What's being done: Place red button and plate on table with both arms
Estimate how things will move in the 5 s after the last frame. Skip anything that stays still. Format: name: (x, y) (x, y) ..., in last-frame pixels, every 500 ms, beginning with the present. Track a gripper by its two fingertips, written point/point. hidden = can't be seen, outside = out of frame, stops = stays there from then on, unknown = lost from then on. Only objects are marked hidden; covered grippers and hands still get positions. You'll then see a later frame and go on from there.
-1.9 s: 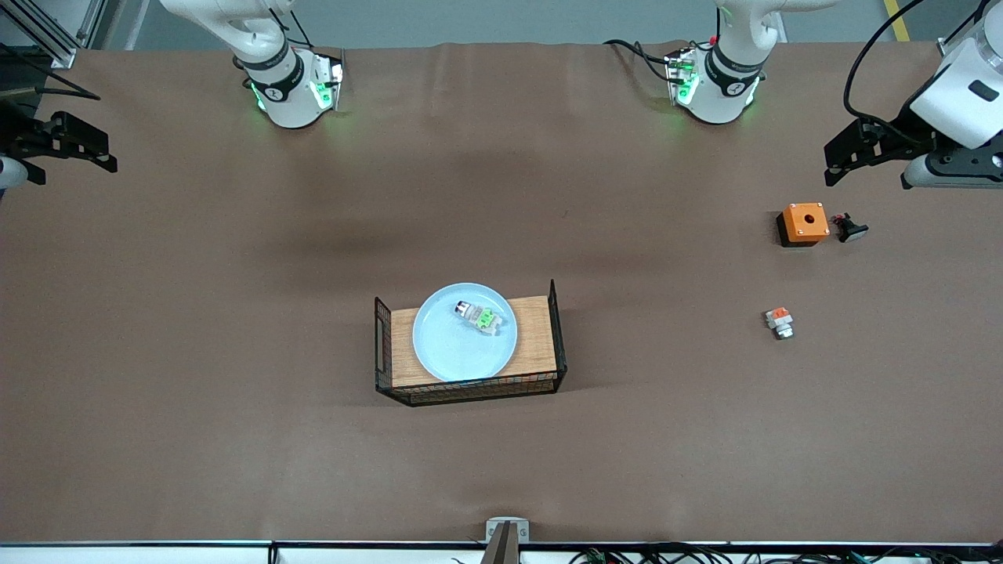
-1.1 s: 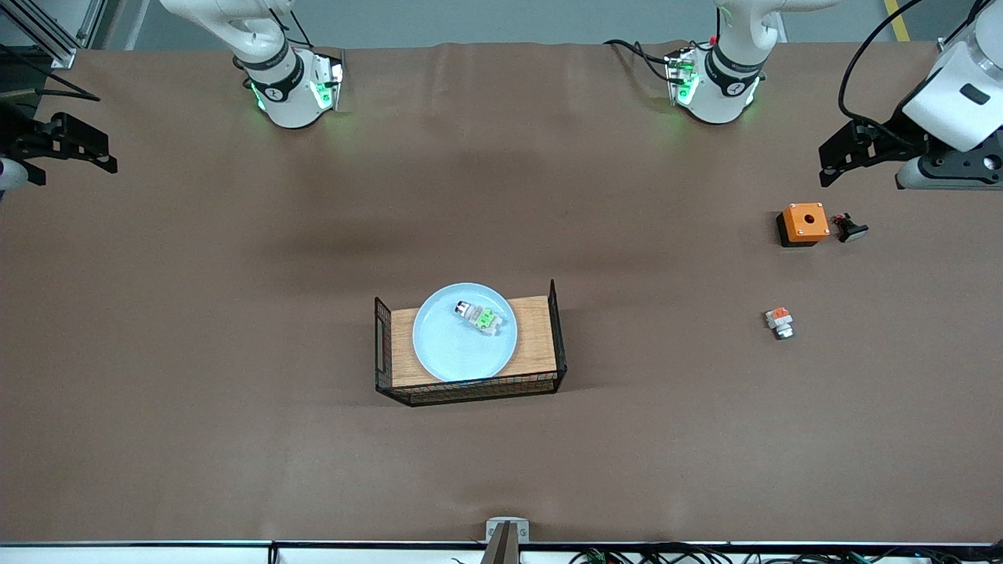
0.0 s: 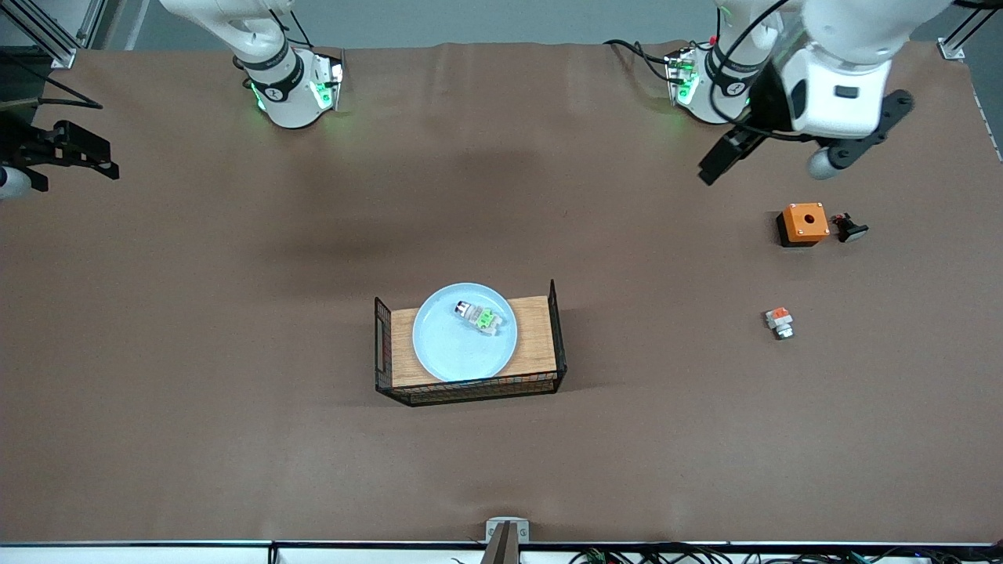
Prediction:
robot's left gripper: (704, 179)/(747, 144) (592, 222)/(629, 181) (516, 271)/(549, 232) (488, 294)/(520, 258) (478, 313)/(509, 278) (468, 319)/(499, 285) (468, 332)/(499, 298) (465, 334)/(496, 302) (465, 336)/(493, 305) (465, 332)/(488, 309) (469, 329)/(483, 314)
robot's right gripper: (50, 185)/(115, 173) (50, 185)/(116, 174) (61, 198)/(124, 187) (67, 207)/(129, 196) (89, 203)/(146, 196) (108, 193)/(160, 197) (127, 190)/(178, 199) (143, 207)/(190, 217) (152, 206)/(199, 215) (206, 203)/(250, 224) (261, 209)/(298, 242)

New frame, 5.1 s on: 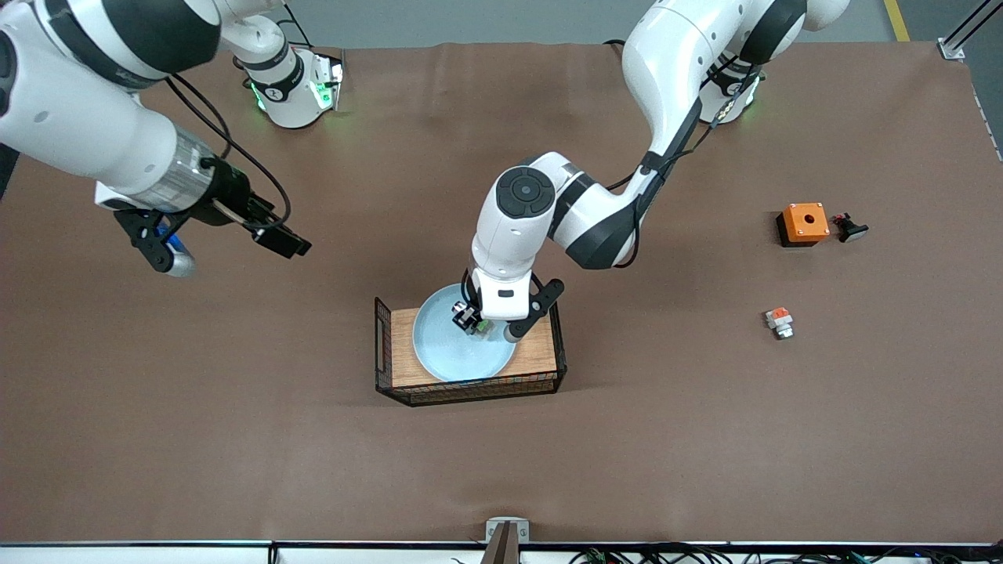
push button with white and green body: (475, 318) (475, 319) (480, 306) (576, 255) (703, 269) (743, 293) (746, 293) (750, 303) (739, 313) (734, 318) (732, 322)
robot's left gripper: (469, 329)/(483, 315) (469, 329)/(483, 315) (475, 317)/(490, 301) (571, 261)/(592, 247) (704, 276)/(728, 269) (734, 299)/(757, 298) (736, 296)/(756, 298) (742, 306)/(761, 308) (728, 317)/(746, 319) stops
robot's right gripper: (272, 212)/(306, 248) (309, 215)/(336, 258) (342, 230)/(359, 278) (358, 248)/(361, 300) (382, 257)/(382, 306) (405, 250)/(410, 298) (429, 256)/(437, 302) (432, 267)/(441, 312) (436, 273)/(446, 317) stops

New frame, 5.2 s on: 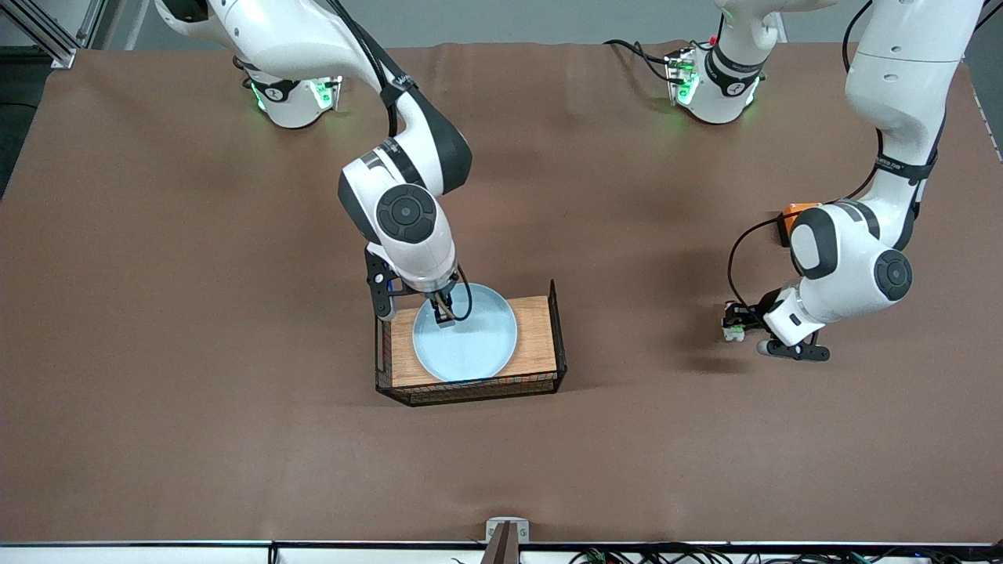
light blue plate: (464, 332) (464, 333) (465, 333) (467, 334) (467, 335) (464, 337) (463, 336) (461, 334) (459, 331) (458, 321) (458, 303)
robot's left gripper: (726, 324)/(743, 326) (721, 325)/(749, 329) (735, 320)/(775, 324) (786, 267)/(835, 274) (833, 230)/(892, 239) (843, 181)/(908, 193) (845, 172)/(914, 180) stops
robot's right gripper: (439, 280)/(446, 316) (440, 284)/(446, 313) (440, 288)/(445, 310) (441, 292)/(444, 306) (444, 295)/(445, 301) (447, 295)/(447, 297) (447, 293)/(447, 295) (446, 291)/(447, 293) (445, 286)/(445, 288) (442, 275)/(443, 277) (444, 265)/(444, 266)

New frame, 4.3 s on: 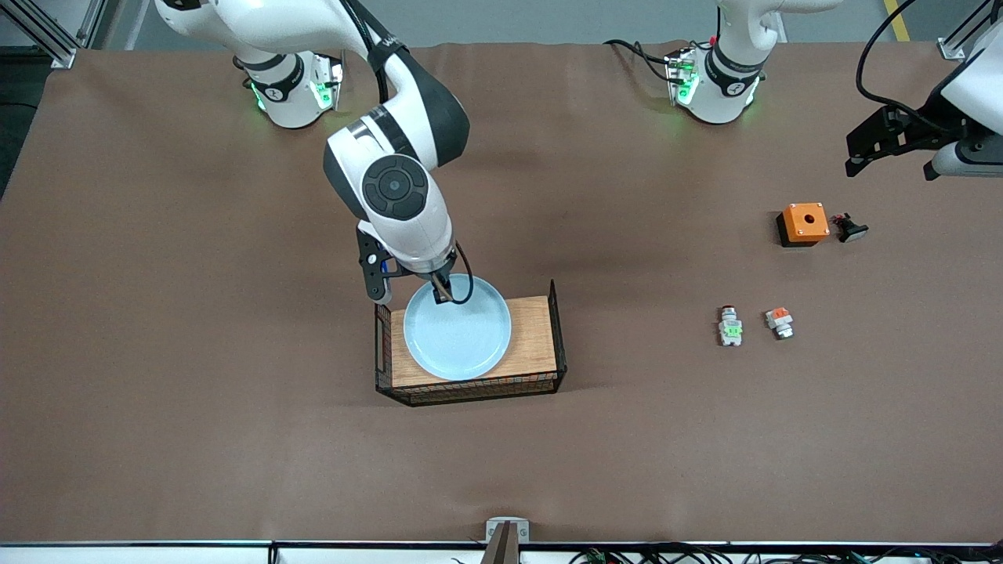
light blue plate: (458, 327) (458, 310) (458, 292) (450, 265) (409, 245) (352, 236) (298, 239) (250, 254) (245, 280) (224, 301) (222, 300)
robot's right gripper: (443, 279)/(444, 281) (443, 270)/(444, 271) (443, 254)/(443, 256) (430, 217)/(431, 218) (389, 184)/(390, 185) (318, 180)/(319, 182) (247, 200)/(249, 202) (199, 224)/(201, 225) (192, 260)/(194, 261) (173, 291)/(175, 291) (178, 299)/(180, 299)

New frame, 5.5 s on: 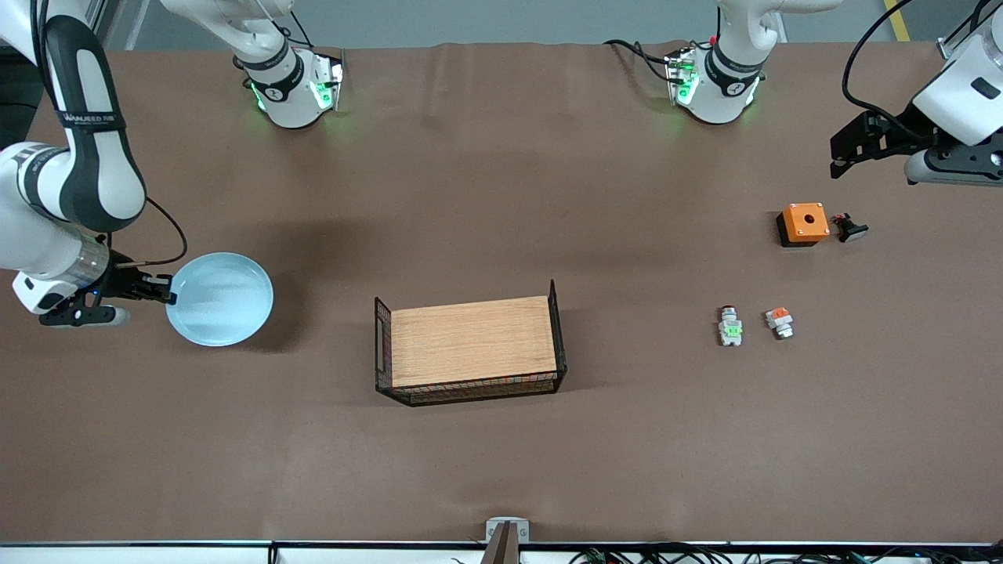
light blue plate: (219, 299) (215, 296) (236, 299) (240, 302) stops
robot's right gripper: (170, 299)/(172, 299) (171, 300)/(172, 300) (195, 302)/(196, 302) (200, 306)/(201, 306) (200, 308)/(201, 307) (194, 310)/(203, 309) (193, 311)/(212, 307) (175, 314)/(206, 309) (132, 285)/(175, 286) (96, 232)/(150, 233) (79, 204)/(137, 203)

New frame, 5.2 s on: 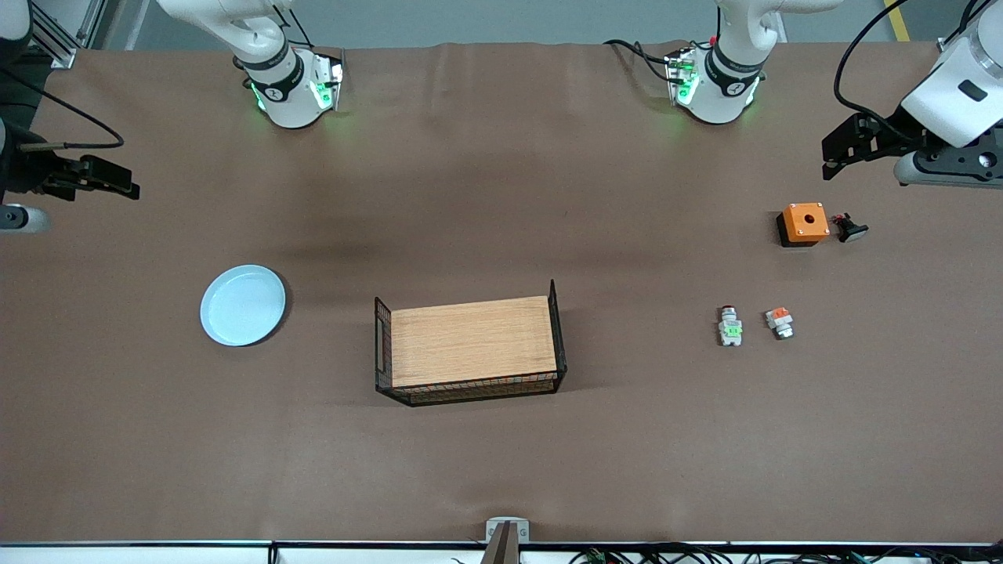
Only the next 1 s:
robot's right gripper: (77, 194)/(136, 193) (56, 168)/(119, 166) (33, 162)/(99, 160)

